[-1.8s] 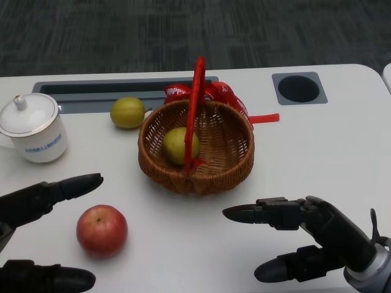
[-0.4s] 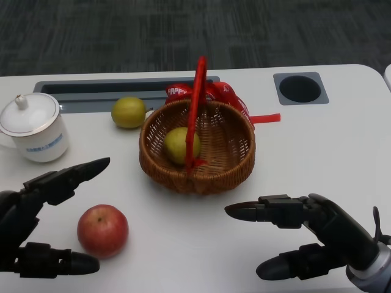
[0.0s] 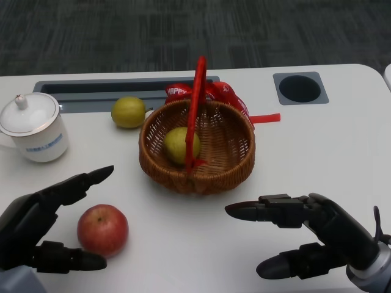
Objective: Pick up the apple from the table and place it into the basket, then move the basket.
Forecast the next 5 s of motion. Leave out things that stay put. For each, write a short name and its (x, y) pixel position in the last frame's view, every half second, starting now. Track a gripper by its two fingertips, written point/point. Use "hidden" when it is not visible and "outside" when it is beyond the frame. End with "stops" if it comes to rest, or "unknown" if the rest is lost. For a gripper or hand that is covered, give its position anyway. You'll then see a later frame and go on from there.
red apple: (103, 231) (103, 231) (106, 226) (107, 221) (108, 216) (109, 211) (107, 192) (114, 154) (126, 123) (156, 114) (173, 128)
left gripper: (106, 263)/(114, 168) (105, 265)/(109, 182) (109, 261)/(111, 183) (115, 252)/(117, 181) (122, 244)/(124, 180) (128, 236)/(131, 179) (126, 223)/(133, 165) (133, 187)/(141, 129) (144, 153)/(152, 96) (172, 143)/(181, 89) (186, 151)/(194, 107)

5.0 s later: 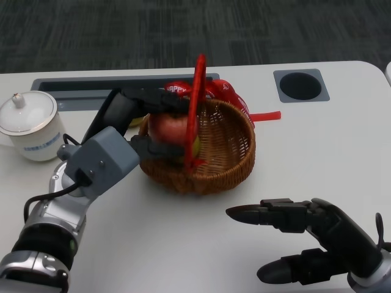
red apple: (173, 128) (170, 133) (180, 138) (199, 142) (219, 146) (219, 146) (219, 146) (219, 146) (217, 146) (218, 142) (224, 146)
left gripper: (186, 151)/(194, 107) (185, 160)/(193, 102) (172, 170)/(179, 99) (151, 183)/(155, 99) (130, 195)/(132, 99) (122, 205)/(129, 114) (114, 215)/(125, 130) (111, 220)/(124, 137) (115, 219)/(127, 136) (117, 217)/(128, 134) (117, 215)/(127, 132)
right gripper: (257, 275)/(226, 212) (257, 276)/(226, 212) (261, 263)/(232, 200) (269, 241)/(241, 180) (276, 219)/(250, 161) (260, 208)/(227, 147) (243, 196)/(203, 133) (242, 206)/(201, 149) (232, 206)/(195, 153) (215, 208)/(197, 153) (224, 205)/(206, 168)

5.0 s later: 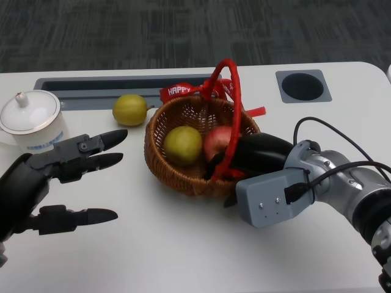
red apple: (224, 146) (240, 137) (264, 127) (317, 117) (350, 118) (355, 121) (355, 122) (355, 123) (355, 123) (353, 125) (346, 126)
wicker basket with red handle: (203, 143) (220, 133) (244, 121) (302, 108) (341, 107) (345, 109) (343, 111) stops
green pear: (183, 145) (201, 134) (227, 120) (286, 103) (330, 102) hidden hidden (335, 106) stops
left gripper: (117, 215)/(127, 132) (118, 215)/(127, 132) (118, 216)/(126, 133) (115, 230)/(125, 144) (113, 241)/(124, 153) (113, 239)/(124, 153) (117, 237)/(129, 152) (121, 235)/(135, 153) (124, 235)/(140, 155) stops
right gripper: (224, 205)/(206, 168) (234, 190)/(225, 150) (249, 175)/(251, 132) (292, 151)/(304, 114) (318, 137)/(337, 103) (304, 143)/(318, 93) (293, 131)/(303, 71) (316, 117)/(329, 61) (329, 131)/(341, 78) (342, 168)/(338, 101) (320, 191)/(307, 118)

